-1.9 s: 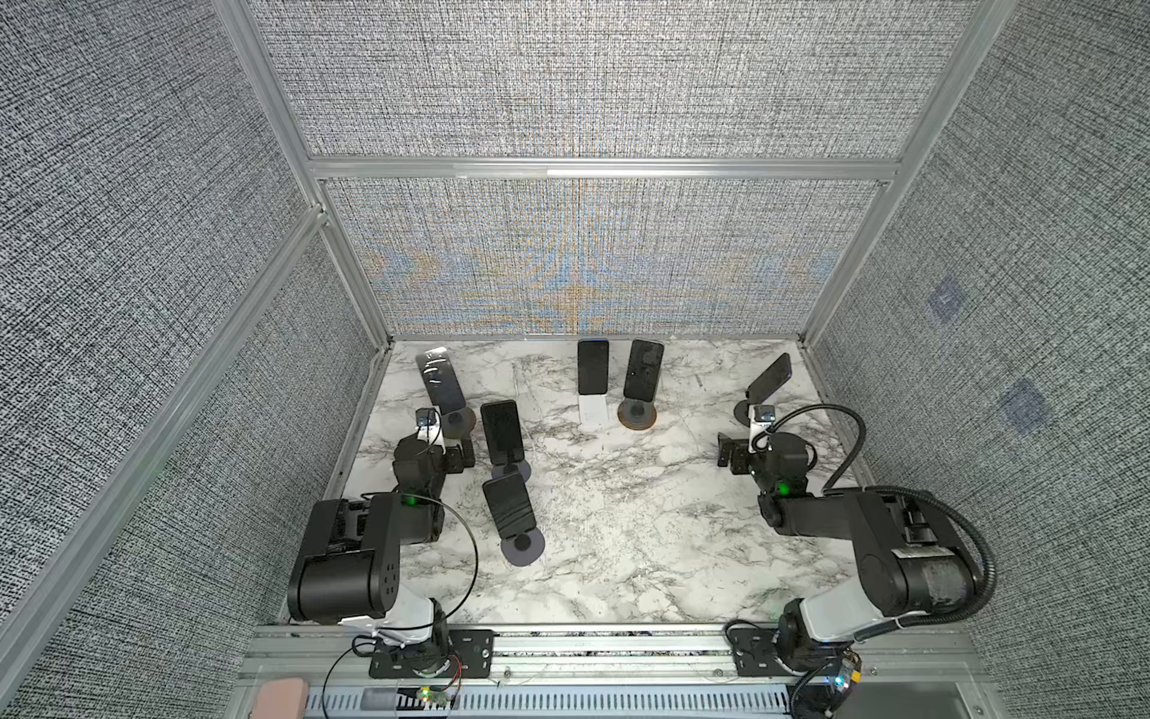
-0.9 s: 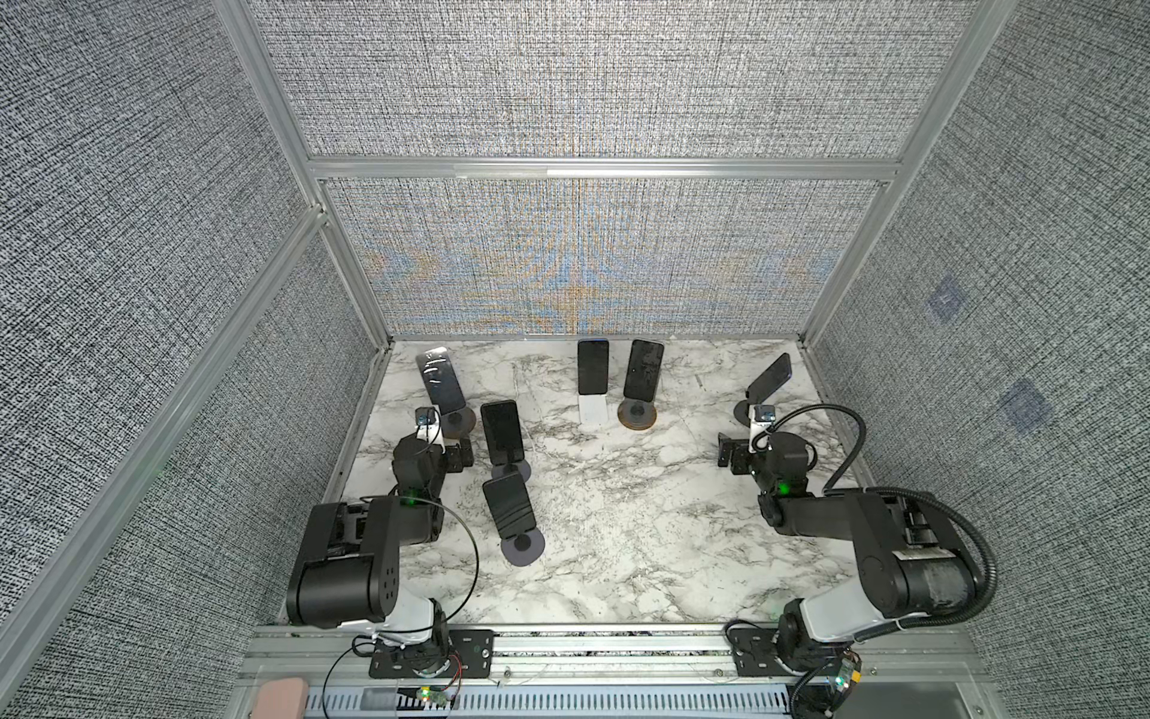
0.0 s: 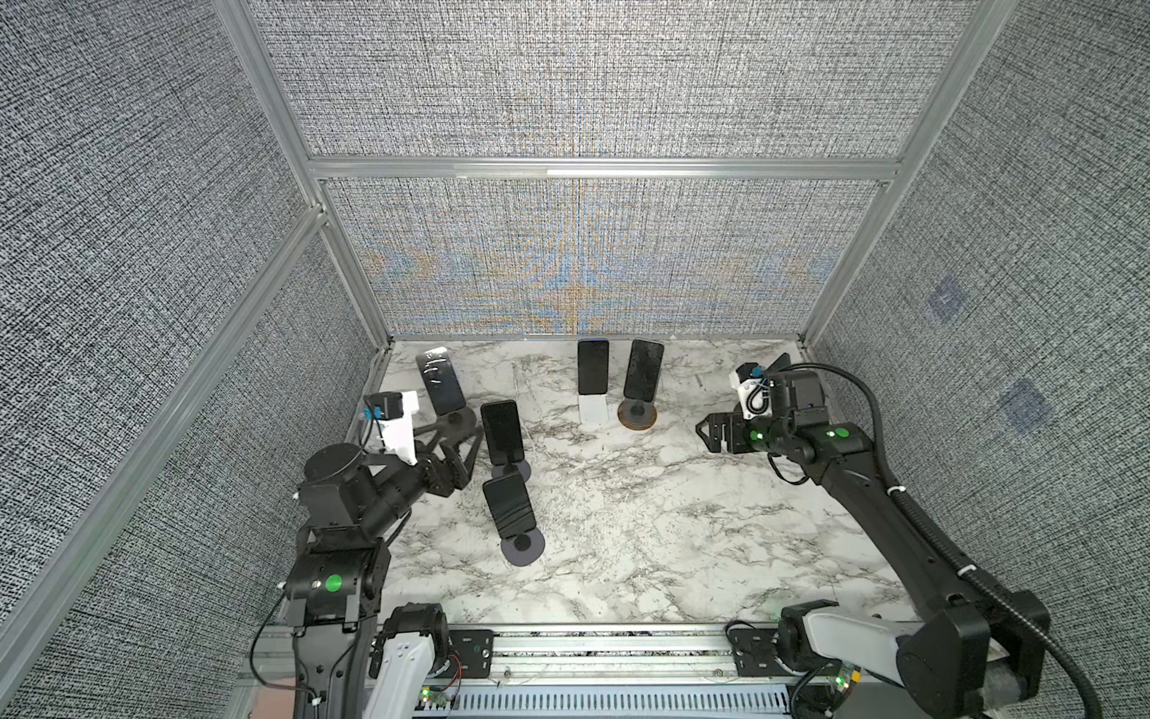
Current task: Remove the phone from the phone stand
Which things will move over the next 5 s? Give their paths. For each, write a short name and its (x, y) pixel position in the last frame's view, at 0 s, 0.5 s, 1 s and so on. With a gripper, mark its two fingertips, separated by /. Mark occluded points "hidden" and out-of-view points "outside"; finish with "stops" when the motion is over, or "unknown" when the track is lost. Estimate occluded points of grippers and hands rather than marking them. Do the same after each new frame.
black phone: (509, 505) (510, 505) (512, 503) (514, 502) (515, 500) (518, 492) (523, 473) (539, 455) (541, 451) stops
robot's left gripper: (446, 425)/(481, 429) (483, 478)/(510, 474) (487, 476)/(506, 473) (495, 471)/(511, 470) (498, 474)/(508, 473) (500, 469)/(504, 469) (507, 440)/(511, 440) (527, 419)/(531, 419) stops
robot's right gripper: (698, 428)/(740, 425) (691, 438)/(731, 434) (691, 439)/(730, 435) (691, 441)/(730, 436) (690, 441)/(729, 437) (686, 441)/(723, 436) (635, 456)/(662, 427) (562, 458)/(581, 410) (522, 464)/(543, 416) (523, 451)/(541, 421) (523, 449)/(541, 420)

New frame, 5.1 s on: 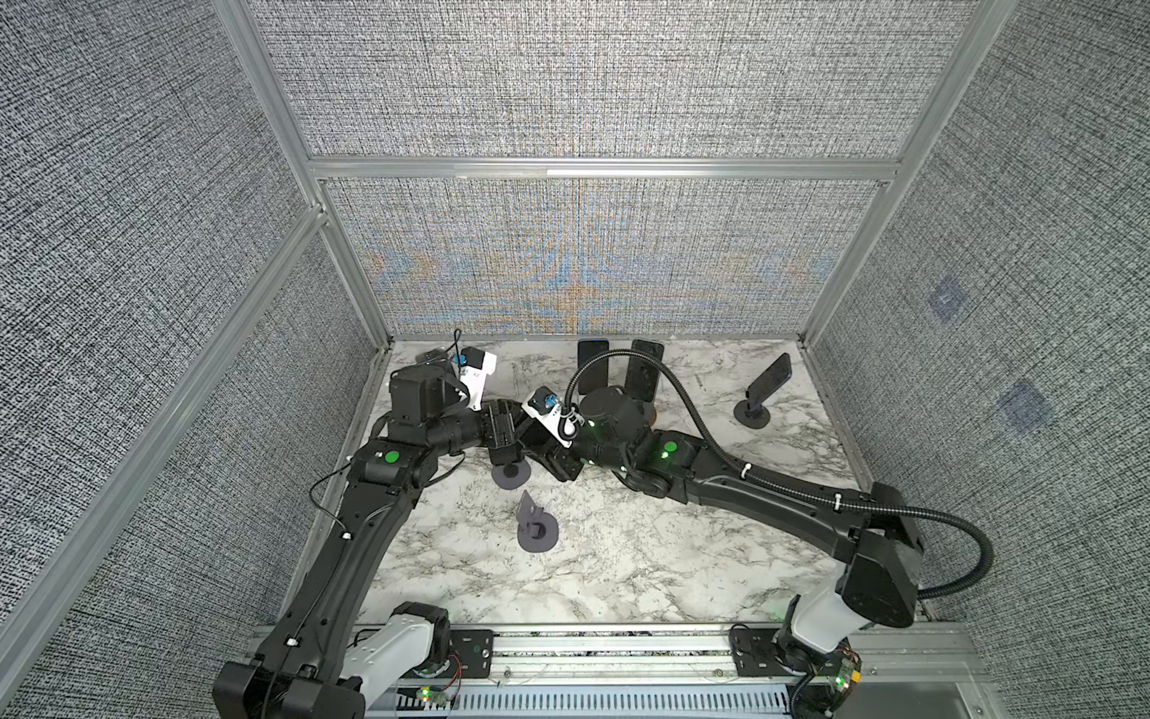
black phone: (548, 446) (645, 435) (719, 453) (712, 457) (710, 453) (706, 460) stops
black phone: (503, 431) (503, 431) (503, 431) (503, 431) (503, 431) (503, 431) (503, 431) (503, 431) (504, 428) (506, 419) (517, 412)
robot's left gripper: (521, 411)/(538, 411) (494, 407)/(527, 409) (461, 423)/(502, 419) (449, 436)/(497, 430) (451, 438)/(499, 432) (456, 438)/(504, 434) (469, 429)/(516, 424) (479, 411)/(525, 408) (483, 408)/(518, 404) (483, 404)/(516, 399) (500, 388)/(533, 387)
robot's right gripper: (527, 446)/(546, 419) (624, 426)/(652, 415) (703, 444)/(732, 443) (696, 452)/(723, 451) (693, 450)/(719, 450) (688, 447)/(730, 449) (690, 453)/(734, 455) (688, 445)/(732, 448) (690, 446)/(734, 449) (687, 445)/(730, 446) (617, 447)/(643, 432)

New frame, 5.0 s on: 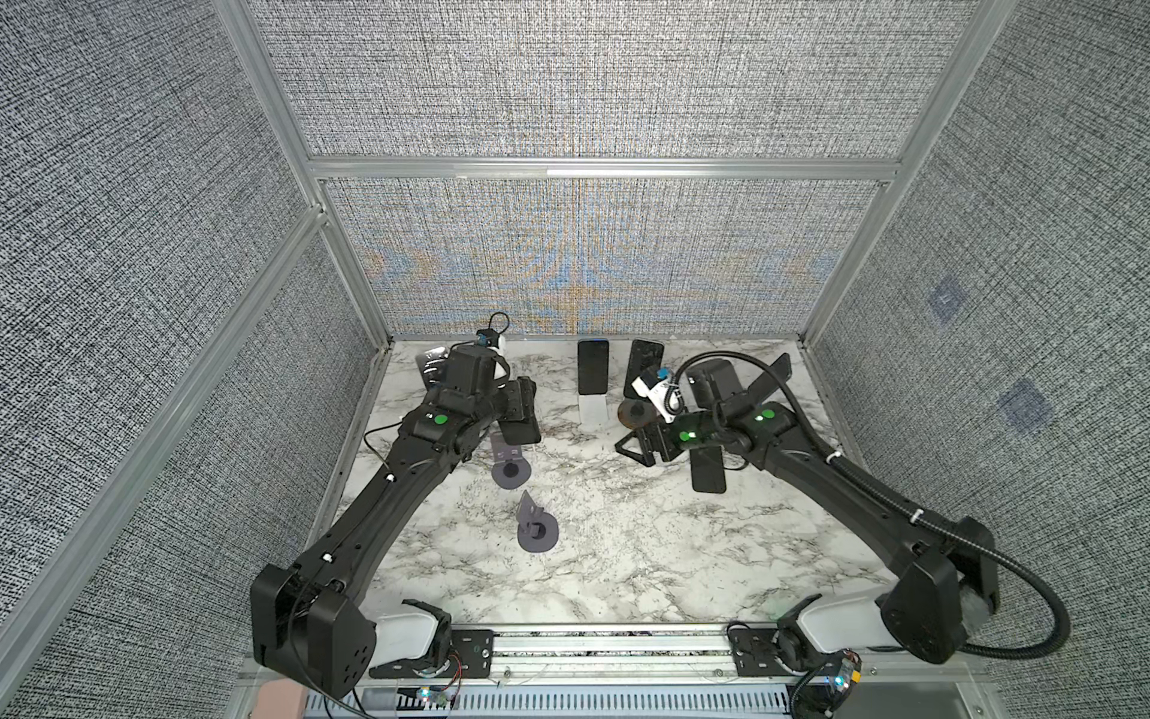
black phone: (517, 412) (546, 426) (561, 432) (567, 433) (610, 440) (678, 452) (684, 455) (679, 458) (679, 463) stops
robot's left gripper: (500, 388)/(533, 387) (539, 400)/(567, 400) (549, 400)/(575, 400) (544, 398)/(579, 397) (559, 406)/(596, 408) (617, 421)/(654, 420) (636, 429)/(673, 425) (647, 443)/(683, 438) (648, 451)/(683, 444) stops
robot's right gripper: (617, 447)/(643, 432) (573, 443)/(584, 430) (563, 426)/(568, 420) (568, 420)/(568, 420) (644, 438)/(645, 438) (699, 450)/(700, 450) (689, 447)/(690, 448) (685, 449)/(687, 450) (687, 451)/(691, 452) (687, 461)/(693, 463) (703, 441)/(720, 446)

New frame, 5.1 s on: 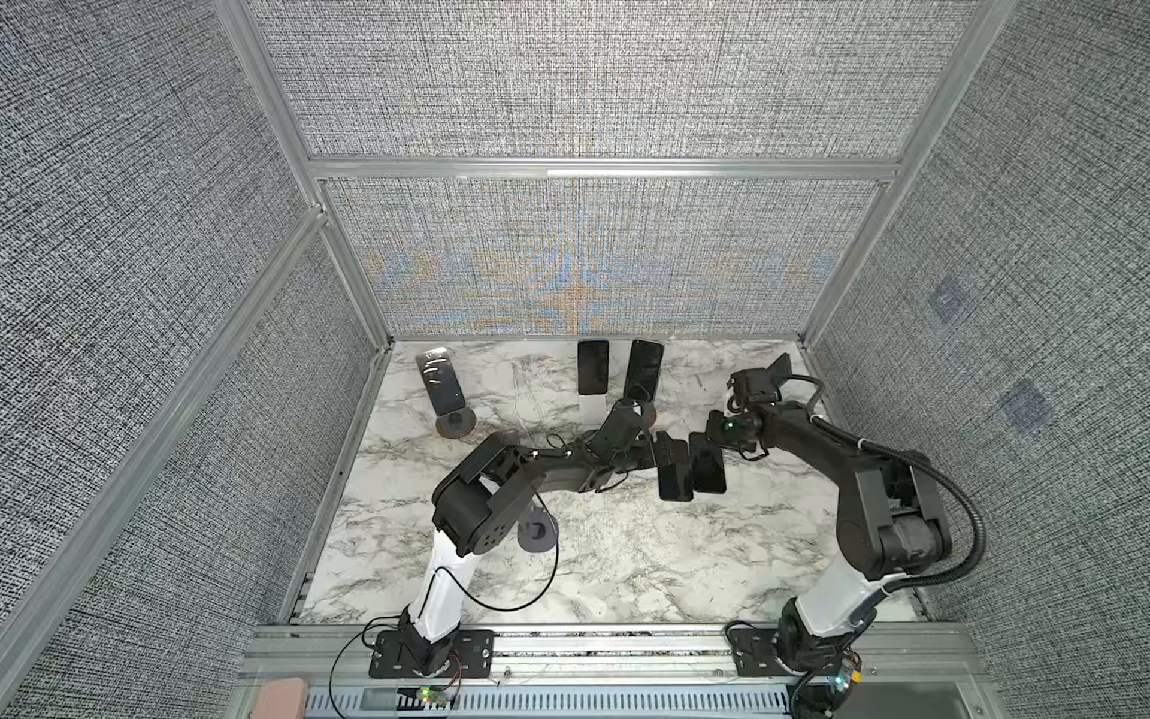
robot's left gripper: (642, 454)/(677, 447) (642, 457)/(678, 451) (644, 458)/(680, 451) (649, 461)/(685, 454) (656, 462)/(692, 456) (649, 451)/(687, 447) (644, 427)/(685, 434) (641, 433)/(682, 443) (644, 437)/(685, 447) stops
robot's right gripper: (704, 435)/(716, 439) (693, 424)/(703, 427) (690, 432)/(699, 435) (711, 451)/(726, 456) (703, 451)/(718, 456) (707, 437)/(726, 444) (776, 390)/(810, 406) (781, 364)/(817, 381) (779, 368)/(801, 378) (780, 370)/(795, 376) (782, 372)/(788, 374)

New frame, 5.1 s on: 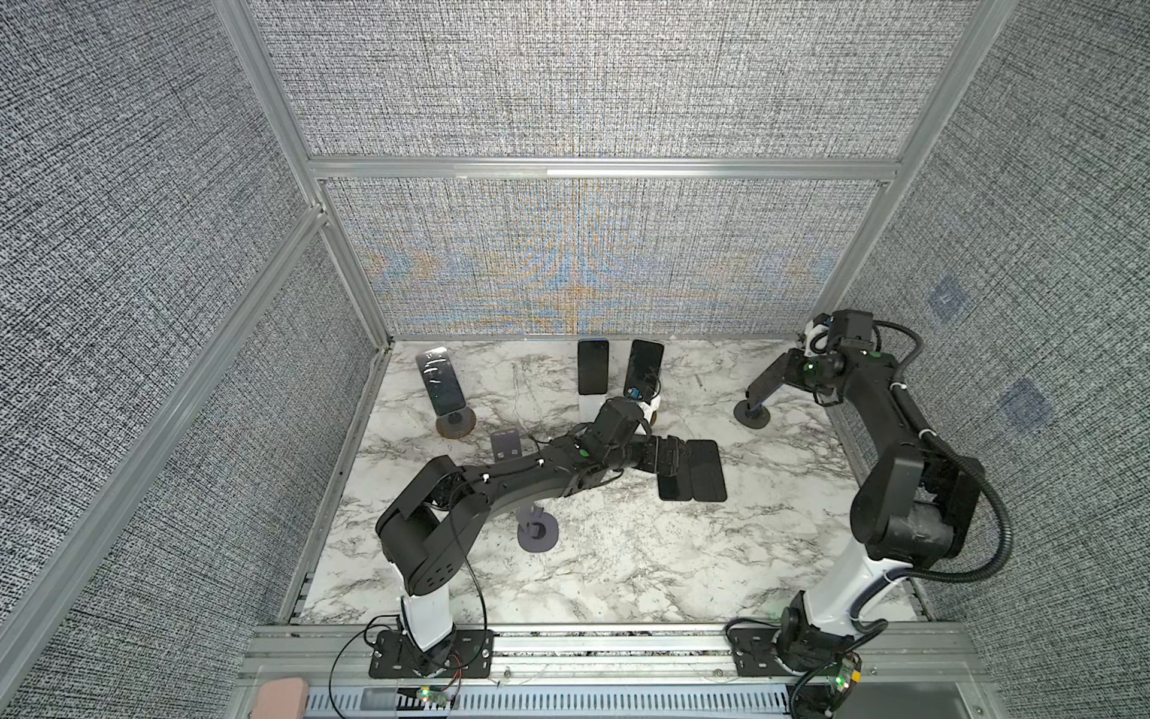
black phone: (769, 377) (772, 376) (772, 379) (736, 408) (685, 439) (670, 449) (670, 450) (666, 455) (653, 461) (638, 463) (634, 466)
robot's left gripper: (650, 443)/(689, 452) (651, 442)/(689, 451) (653, 430)/(693, 443) (652, 415)/(690, 441) (664, 427)/(695, 465) (662, 424)/(690, 458) (663, 428)/(686, 455) (657, 431)/(683, 455) (646, 440)/(675, 457) (623, 442)/(656, 445) (614, 454)/(646, 456)
robot's right gripper: (782, 372)/(787, 374) (787, 372)/(789, 372) (792, 367)/(795, 367) (757, 403)/(760, 403) (700, 424)/(702, 424) (688, 427)/(690, 427) (686, 431)/(688, 431) (684, 434)/(694, 433) (685, 438)/(714, 440) (712, 441)/(744, 448) (716, 443)/(747, 451)

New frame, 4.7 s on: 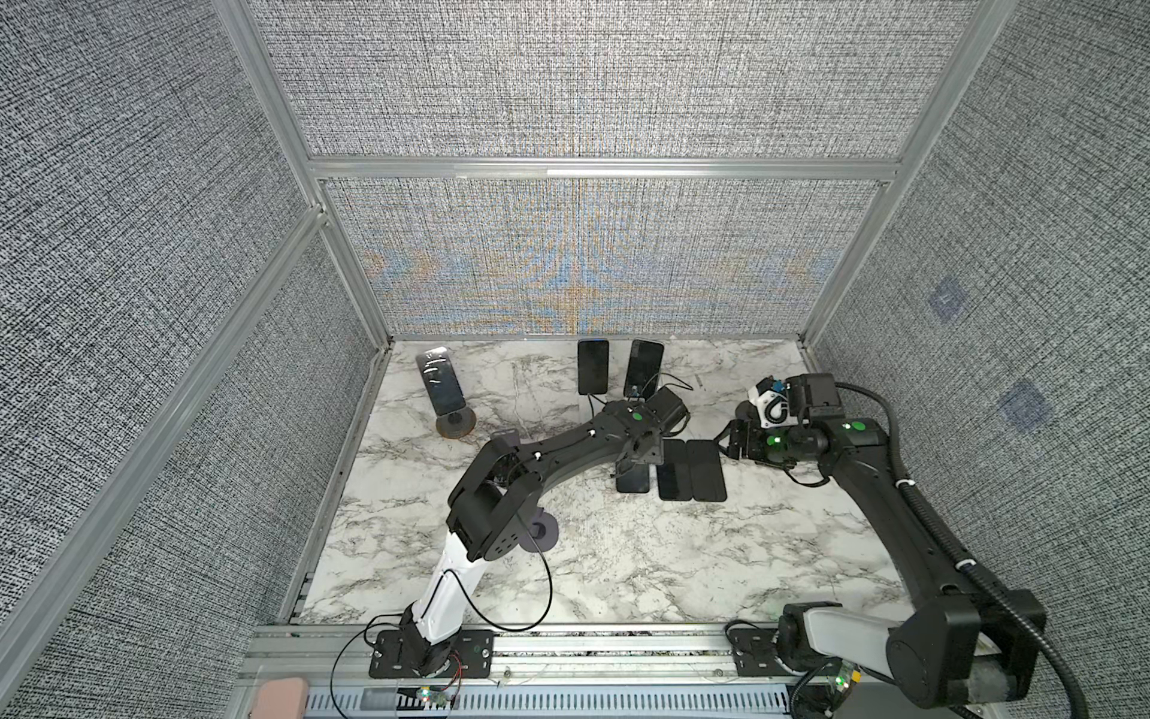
robot's left gripper: (616, 448)/(648, 449) (617, 458)/(649, 459) (620, 458)/(652, 460) (624, 456)/(655, 458) (622, 458)/(656, 459) (622, 460)/(657, 459) (617, 454)/(653, 452) (615, 473)/(651, 471) (624, 475)/(659, 472) stops

